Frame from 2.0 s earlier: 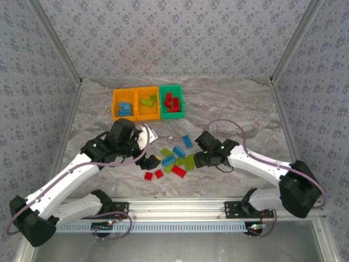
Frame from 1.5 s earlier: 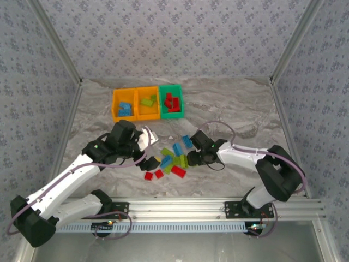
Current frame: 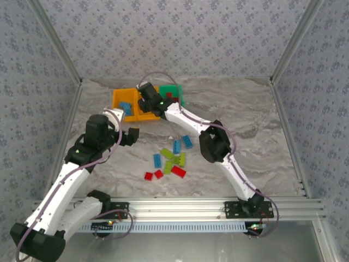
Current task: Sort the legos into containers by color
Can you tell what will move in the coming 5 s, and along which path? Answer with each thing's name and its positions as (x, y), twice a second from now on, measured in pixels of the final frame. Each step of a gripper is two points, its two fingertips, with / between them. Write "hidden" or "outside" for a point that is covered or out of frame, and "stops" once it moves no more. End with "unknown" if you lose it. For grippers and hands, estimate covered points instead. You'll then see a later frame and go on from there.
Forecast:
long blue brick: (158, 160) (158, 160) (158, 160) (160, 161) (154, 141) (134, 109) (125, 100) hidden hidden (128, 100) (128, 100)
robot's left gripper: (115, 123)/(135, 128) (116, 128)/(135, 130) (140, 154)/(156, 152) (156, 160)/(166, 160) (158, 150)/(162, 150) (124, 103)/(128, 101) (116, 92)/(128, 87) (126, 107)/(146, 113) (144, 141)/(153, 160) stops
robot's right gripper: (143, 102)/(148, 100) (150, 104)/(158, 100) (185, 158)/(204, 147) (203, 150)/(224, 146) (197, 155)/(217, 151) (189, 153)/(209, 147) (192, 153)/(212, 148) (182, 152)/(201, 151) (180, 160)/(191, 161) (184, 160)/(193, 161) (186, 160)/(191, 159)

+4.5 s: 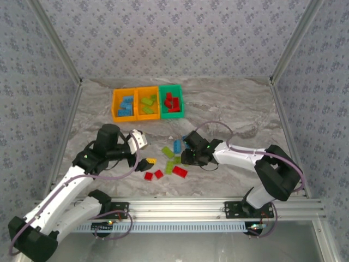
long green brick: hidden hidden (156, 100) (150, 104) (143, 109) (143, 109) (143, 109) (143, 109) (143, 109) (143, 109) hidden
robot's left gripper: (148, 140)/(155, 159) (146, 139)/(154, 159) (126, 123)/(142, 138) (118, 121)/(137, 130) (108, 120)/(129, 123) (121, 146)/(137, 139) (139, 180)/(154, 181) (147, 176)/(154, 178) (149, 173)/(156, 175) (151, 152)/(156, 153) (164, 98)/(169, 98)
robot's right gripper: (184, 160)/(193, 161) (186, 160)/(191, 159) (163, 116)/(168, 114) (143, 101)/(151, 98) (150, 106)/(160, 101) (186, 163)/(202, 151) (192, 158)/(211, 149) (195, 155)/(215, 148) (186, 164)/(203, 155) (184, 163)/(202, 154) (189, 154)/(208, 147)

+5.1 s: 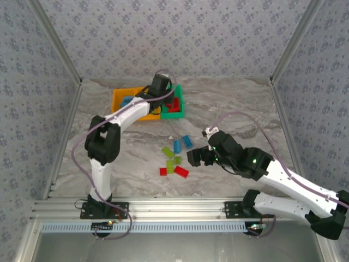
long blue brick: (187, 142) (187, 142) hidden hidden (151, 103) (129, 100) (129, 103) (130, 106) stops
robot's left gripper: (164, 94)/(171, 94) (156, 102)/(168, 103) (139, 135)/(152, 153) (133, 141)/(147, 159) (95, 125)/(116, 123) (94, 128)/(114, 124) (94, 128)/(114, 124) (99, 132)/(119, 129) (145, 150)/(161, 145) (160, 156)/(171, 150) (161, 155)/(168, 152)
robot's right gripper: (190, 153)/(209, 147) (197, 148)/(217, 147) (186, 147)/(198, 145) (186, 144)/(191, 143) (150, 111)/(155, 109) (129, 106)/(134, 104) (126, 98)/(136, 94) (155, 118)/(171, 109) (205, 151)/(225, 149) (204, 151)/(225, 151) (202, 153)/(223, 153)

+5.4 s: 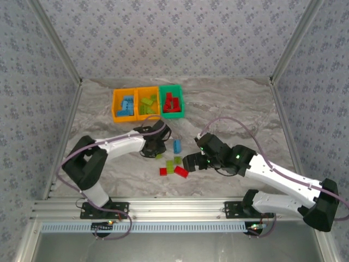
long green brick: (158, 153) hidden (151, 104) (151, 104) (151, 104) (151, 104) (151, 104) hidden hidden hidden hidden
long blue brick: (177, 147) (177, 147) (177, 147) (177, 147) (177, 146) (176, 142) (162, 130) (131, 102) (122, 96) (121, 107) (121, 108)
long red brick: (182, 172) (182, 172) (182, 172) (182, 172) (182, 174) (183, 182) stops
robot's left gripper: (154, 152)/(159, 150) (142, 102)/(147, 100) (141, 101)/(151, 98) (139, 112)/(153, 117) (139, 147)/(151, 164) (145, 152)/(153, 173) (133, 140)/(147, 154) (92, 128)/(114, 127) (89, 128)/(111, 127) (87, 129)/(110, 128) (94, 129)/(115, 129)
robot's right gripper: (186, 162)/(205, 157) (187, 154)/(207, 151) (193, 156)/(214, 154) (184, 155)/(201, 155) (176, 155)/(186, 155) (170, 149)/(180, 149) (163, 140)/(166, 140) (132, 108)/(135, 107) (121, 97)/(126, 95) (120, 92)/(129, 89) (157, 121)/(169, 113)

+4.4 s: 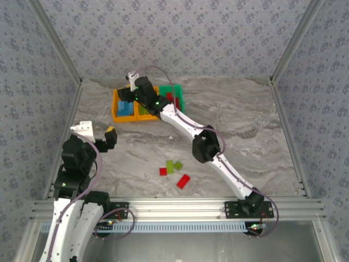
small green square brick: (178, 166) (178, 166) (178, 166) hidden hidden hidden hidden hidden (145, 98) stops
robot's left gripper: (88, 129)/(110, 127) (90, 129)/(112, 128) (135, 144)/(152, 145) (168, 163)/(181, 171) (175, 163)/(183, 169) (177, 164)/(182, 167) (150, 108)/(156, 108) (139, 93)/(149, 92) (142, 110)/(154, 115) (140, 150)/(148, 171) (150, 163)/(150, 186)
robot's right gripper: (118, 90)/(127, 87) (146, 108)/(157, 101) (203, 156)/(220, 150) (215, 163)/(234, 161) (209, 168)/(228, 164) (202, 174)/(220, 168) (201, 163)/(219, 158) (201, 159)/(219, 155) (185, 169)/(203, 165) (175, 182)/(195, 180) (180, 178)/(192, 179)

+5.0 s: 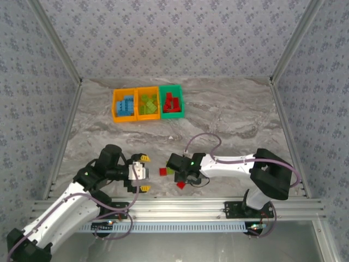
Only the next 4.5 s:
long red brick: (183, 182) (187, 182) (190, 167) (177, 126) hidden (176, 102) stops
robot's left gripper: (150, 163)/(150, 186) (151, 164)/(150, 187) (152, 163)/(151, 186) (145, 146)/(152, 168) (133, 131)/(148, 144) (120, 134)/(137, 133) (150, 166)/(164, 164) (158, 171)/(166, 170) (158, 170)/(165, 170) (153, 172)/(157, 172)
robot's right gripper: (180, 178)/(192, 179) (186, 179)/(195, 181) (191, 162)/(196, 163) (174, 113)/(179, 112) (162, 91)/(173, 89) (178, 115)/(193, 108) (188, 174)/(205, 162) (189, 173)/(206, 162) (188, 173)/(205, 162) (185, 173)/(202, 161)

